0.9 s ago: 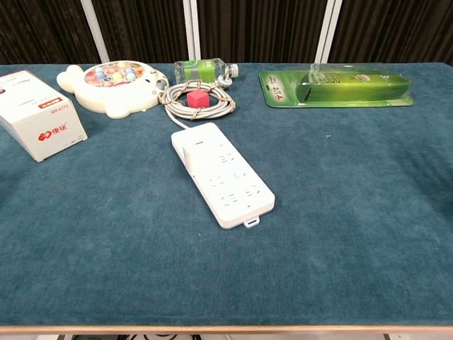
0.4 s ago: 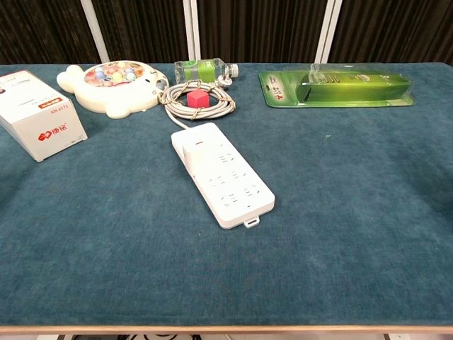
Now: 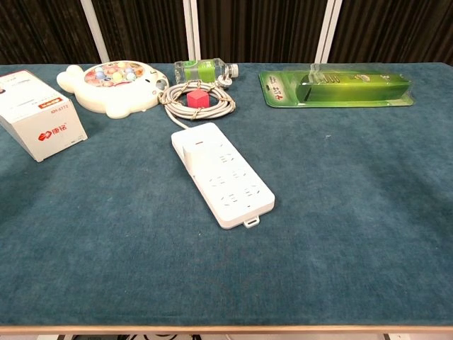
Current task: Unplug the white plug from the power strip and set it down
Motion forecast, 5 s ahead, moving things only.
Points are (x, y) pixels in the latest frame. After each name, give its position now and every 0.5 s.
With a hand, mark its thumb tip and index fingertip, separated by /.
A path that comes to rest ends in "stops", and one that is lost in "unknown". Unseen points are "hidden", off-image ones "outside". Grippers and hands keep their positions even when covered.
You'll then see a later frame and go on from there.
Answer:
left robot hand: outside (0, 89)/(15, 4) (79, 108)/(119, 18) (118, 132)/(161, 53) (139, 156)/(183, 83) (163, 167)/(202, 109) (180, 175)/(212, 131) (190, 178)/(216, 140) (195, 177)/(218, 146) (197, 175)/(220, 142) (199, 176)/(222, 141)
right robot hand: outside (383, 191)/(321, 148) (295, 225)/(240, 188) (275, 230)/(226, 197) (267, 231)/(222, 200) (268, 233)/(222, 202) (269, 234)/(224, 203) (271, 234)/(225, 203) stops

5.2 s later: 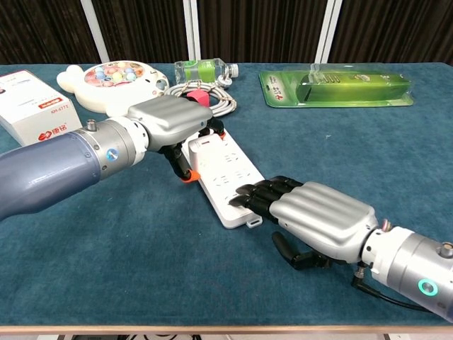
white plug adapter: (207, 154) (209, 152) (212, 150) (212, 149) (210, 150) (205, 151) (198, 152) (198, 138) (190, 121) (154, 126) (123, 149)
white power strip: (226, 175) (227, 174) (228, 174) (228, 174) (226, 175) (224, 176) (220, 179) (217, 181) stops
left robot hand: (200, 176)/(222, 141) (200, 172)/(223, 135) (203, 169)/(224, 133) (207, 166)/(226, 135) (212, 165)/(226, 139) (210, 167)/(222, 141) (202, 168)/(214, 142) (203, 153)/(214, 126) (196, 133)/(206, 106) (159, 137)/(170, 111) (121, 154)/(135, 124)
right robot hand: (275, 234)/(229, 203) (274, 236)/(229, 203) (271, 238)/(227, 203) (270, 239)/(226, 205) (267, 241)/(224, 206) (266, 243)/(222, 209) (263, 247)/(218, 212) (261, 249)/(216, 213) (273, 220)/(230, 183) (307, 150)/(267, 107) (362, 117)/(325, 69)

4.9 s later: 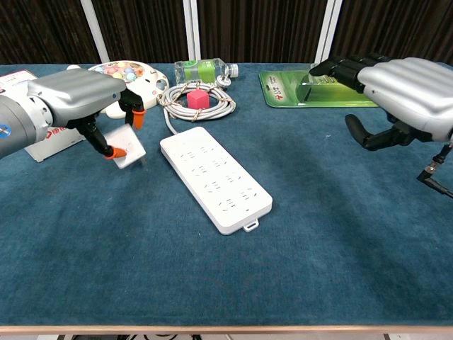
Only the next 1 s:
white plug adapter: (125, 147) (117, 159) (117, 159)
left robot hand: (126, 153)/(138, 128) (99, 158)/(122, 107) outside
right robot hand: (349, 117)/(309, 72) (415, 118)/(386, 57) outside

